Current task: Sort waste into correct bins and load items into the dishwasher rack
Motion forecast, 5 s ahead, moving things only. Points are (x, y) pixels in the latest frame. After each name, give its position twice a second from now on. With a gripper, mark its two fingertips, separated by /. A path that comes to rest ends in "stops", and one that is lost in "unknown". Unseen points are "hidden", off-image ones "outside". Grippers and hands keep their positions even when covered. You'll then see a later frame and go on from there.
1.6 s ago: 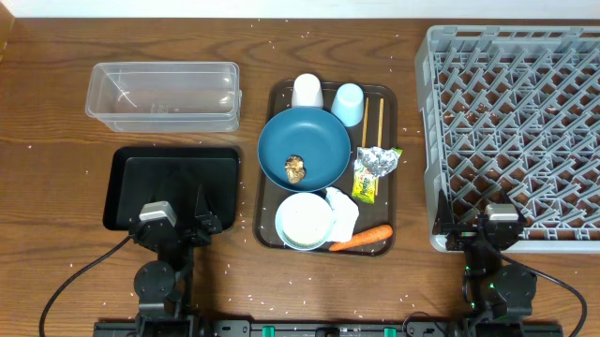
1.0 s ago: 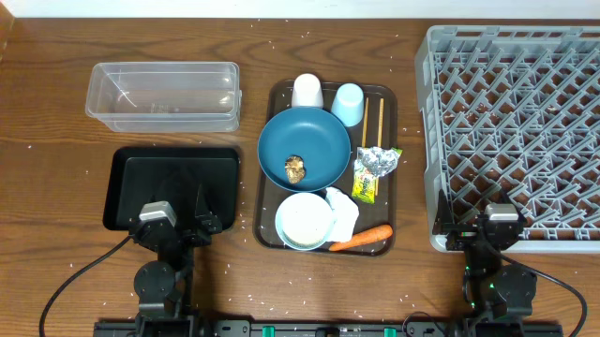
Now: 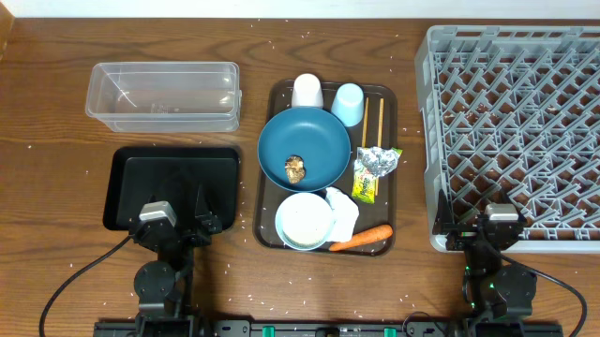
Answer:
light blue bowl: (305, 221) (305, 221) (305, 221) (305, 221) (305, 221) (305, 221) (305, 221) (303, 221) (302, 221) (296, 220) (291, 220)
white rice: (306, 220) (306, 220) (306, 220) (306, 220) (306, 220) (306, 220) hidden hidden (303, 220) (297, 220) (292, 220)
robot's left gripper: (155, 196)/(201, 187) (197, 193)/(232, 193) (239, 207)/(259, 212) (239, 211)/(268, 206) (292, 208)/(335, 219) (309, 217)/(350, 228) (311, 224)/(345, 233) (307, 226)/(334, 233) (311, 227)/(328, 231) (313, 230)/(330, 234) (299, 228)/(317, 232)

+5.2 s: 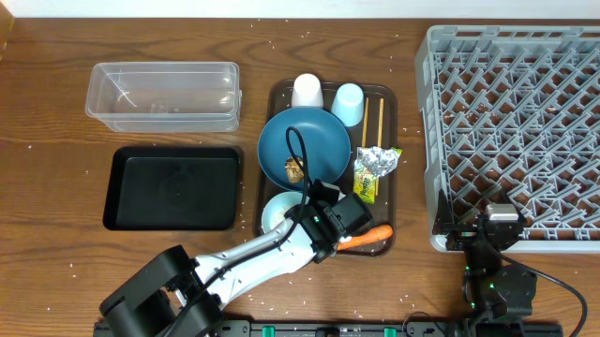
light blue bowl: (290, 220) (286, 222) (282, 223) (276, 222) (265, 207) (240, 192) (211, 177) (193, 169) (190, 171) stops
white rice: (291, 220) (287, 221) (283, 223) (280, 224) hidden hidden hidden (187, 188) (179, 196) (171, 203) (167, 206)
robot's left gripper: (300, 227)/(318, 232) (296, 232)/(313, 237) (299, 233)/(309, 236) (304, 234)/(305, 234) (301, 219)/(302, 219) (240, 173)/(241, 173) (216, 155)/(216, 154) (186, 151)/(186, 150) stops

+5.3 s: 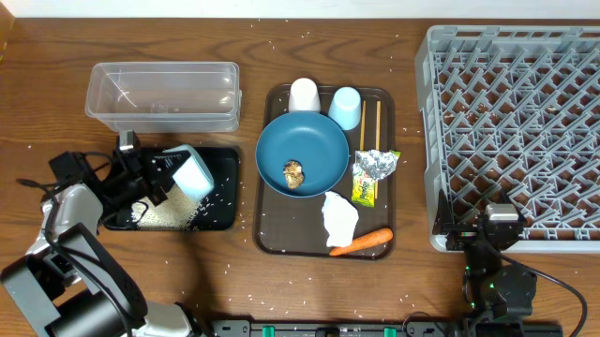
light blue bowl: (190, 171) (187, 168) (192, 165) (197, 163) (198, 160) (187, 153) (177, 146) (172, 143) (169, 139) (167, 136) (169, 132)
robot's left gripper: (188, 154)/(188, 153) (186, 148)/(186, 148) (183, 142)/(183, 142) (189, 140)/(189, 139) (210, 141)/(210, 140) (200, 118)/(200, 118) (178, 119)/(177, 118) (165, 118)/(164, 117) (161, 114)/(161, 113) (160, 112)/(160, 112) (171, 108)/(170, 107)

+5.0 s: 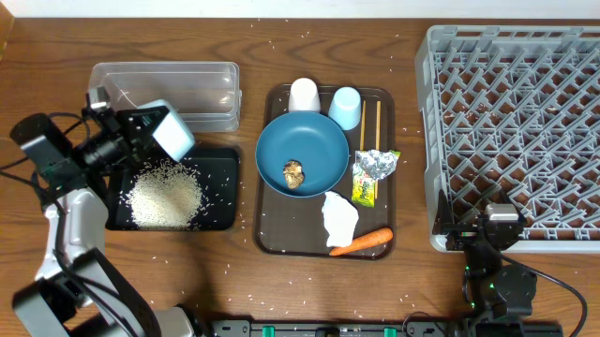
light blue bowl: (169, 130) (173, 156) (186, 164) (206, 158) (212, 154) (189, 157) (173, 154) (171, 140) (167, 129) (174, 116) (178, 117)
robot's left gripper: (168, 109)/(168, 108) (186, 113)/(187, 112) (188, 150)/(189, 150) (204, 141)/(204, 141) (214, 126)/(214, 125) (164, 134)/(164, 134) (167, 132)/(167, 131) (164, 117)/(164, 116) (158, 108)/(158, 107) (168, 99)/(168, 99) (213, 113)/(213, 113)

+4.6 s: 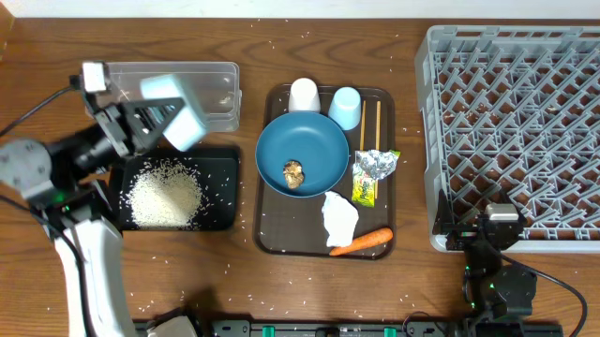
light blue bowl: (175, 112) (179, 118) (183, 124) (187, 130) (184, 141) (171, 158) (163, 177) (196, 202) (256, 216) (284, 223) (284, 224)
robot's left gripper: (183, 102)/(183, 102) (201, 101)/(201, 101) (180, 98)/(179, 97) (180, 104)/(179, 103) (182, 121)/(181, 120) (187, 159)/(187, 158) (181, 168)/(182, 168) (223, 199)/(224, 199) (287, 213)/(288, 213) (302, 224)/(303, 223) (288, 224)/(321, 222)

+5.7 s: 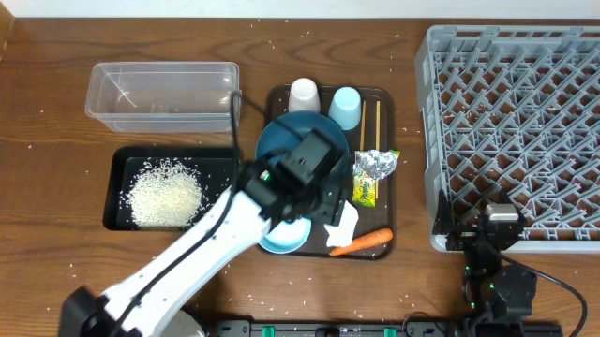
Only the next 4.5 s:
dark blue plate: (302, 154) (302, 154) (302, 154) (302, 154) (302, 154) (301, 152) (297, 154) (290, 142) (265, 136) (221, 150)
brown food scrap: hidden hidden hidden hidden (292, 171) (291, 171) (288, 173) hidden hidden (216, 175)
robot's left gripper: (307, 197)/(340, 207) (324, 165)/(358, 178) (314, 163)/(346, 175) (318, 168)/(341, 177) (324, 172)/(342, 180) (330, 175)/(338, 179) (334, 176)/(335, 176) (337, 163)/(338, 163) (307, 142)/(308, 142) (244, 121)/(245, 121)

